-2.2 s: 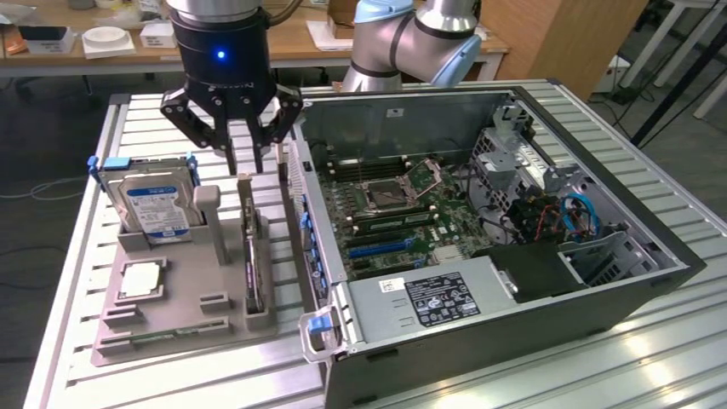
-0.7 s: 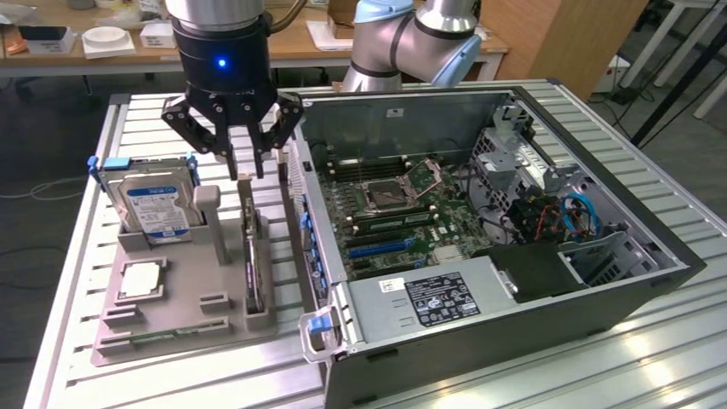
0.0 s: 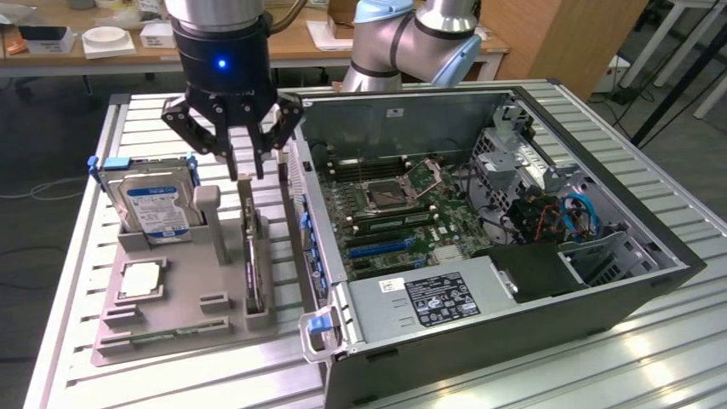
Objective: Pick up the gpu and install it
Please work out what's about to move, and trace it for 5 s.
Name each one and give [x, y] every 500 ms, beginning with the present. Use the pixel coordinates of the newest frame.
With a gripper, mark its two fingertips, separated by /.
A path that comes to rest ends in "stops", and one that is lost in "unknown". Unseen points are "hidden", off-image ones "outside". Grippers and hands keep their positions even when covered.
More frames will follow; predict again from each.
gripper: [260, 176]/[237, 178] [260, 180]/[237, 182] [261, 187]/[238, 189] [262, 190]/[240, 192] [262, 194]/[239, 196] [260, 207]/[237, 209] [260, 216]/[237, 218] [260, 222]/[237, 224] [259, 227]/[237, 230] [260, 233]/[238, 235] [260, 238]/[239, 241]

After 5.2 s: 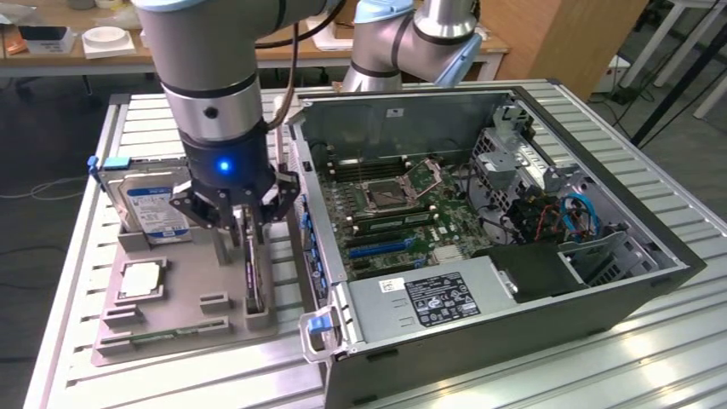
gripper: [261, 240]/[239, 243] [261, 245]/[240, 248] [262, 250]/[241, 253] [263, 255]/[242, 257] [262, 259]/[242, 262] [262, 263]/[242, 266] [262, 264]/[242, 267] [265, 263]/[239, 267] [262, 264]/[242, 267] [259, 265]/[246, 266] [258, 259]/[245, 260]

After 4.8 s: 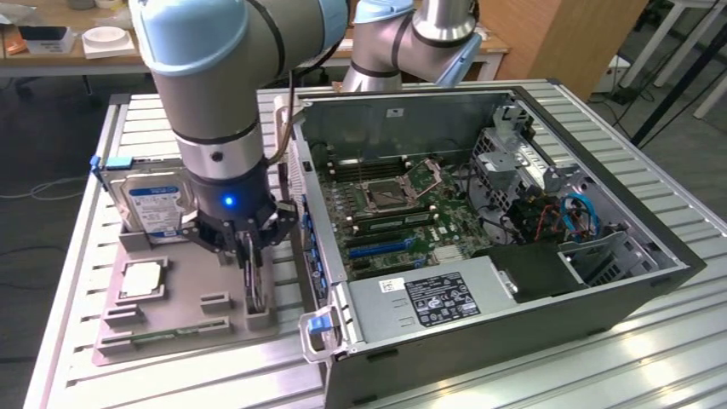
graphics card: [251, 254] [248, 246] [245, 236] [243, 226] [242, 213] [241, 201] [240, 188] [244, 174] [254, 156] [278, 151] [302, 149]
gripper: [258, 263]/[245, 264] [257, 253]/[243, 254] [255, 242]/[241, 244] [253, 231]/[239, 232] [251, 218]/[237, 220] [250, 205]/[234, 207] [248, 190]/[232, 193] [248, 175]/[231, 177] [264, 156]/[247, 158] [286, 150]/[269, 152] [308, 148]/[291, 150]

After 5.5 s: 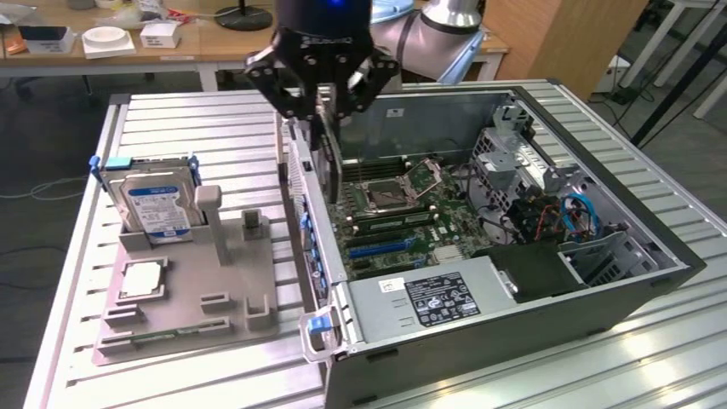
graphics card: [326, 149] [347, 149] [369, 149] [389, 149] [408, 149] [425, 149] [434, 149] [439, 150] [443, 151] stops
gripper: [329, 146]/[314, 148] [350, 145]/[335, 147] [369, 144]/[355, 146] [387, 143]/[373, 144] [406, 142]/[392, 144] [424, 142]/[410, 143] [441, 141]/[428, 143] stops

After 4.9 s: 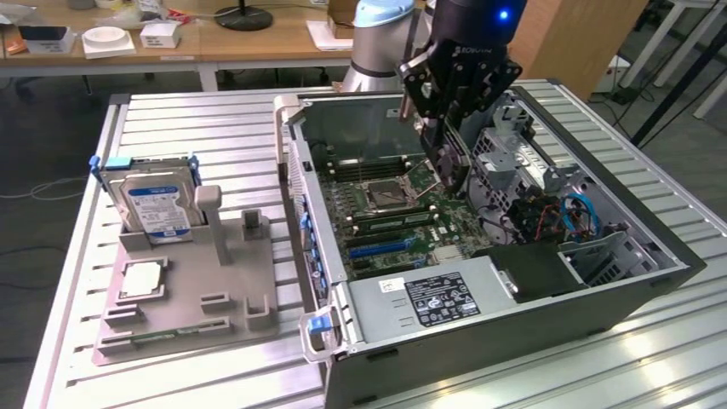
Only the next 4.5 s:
graphics card: [445, 151] [445, 152] [445, 153] [445, 153] [444, 154] [442, 159] [440, 166] stops
gripper: [445, 142]/[432, 143] [444, 142]/[432, 144] [444, 144]/[431, 145] [444, 145]/[431, 146] [443, 145]/[431, 147] [440, 156]/[428, 158] stops

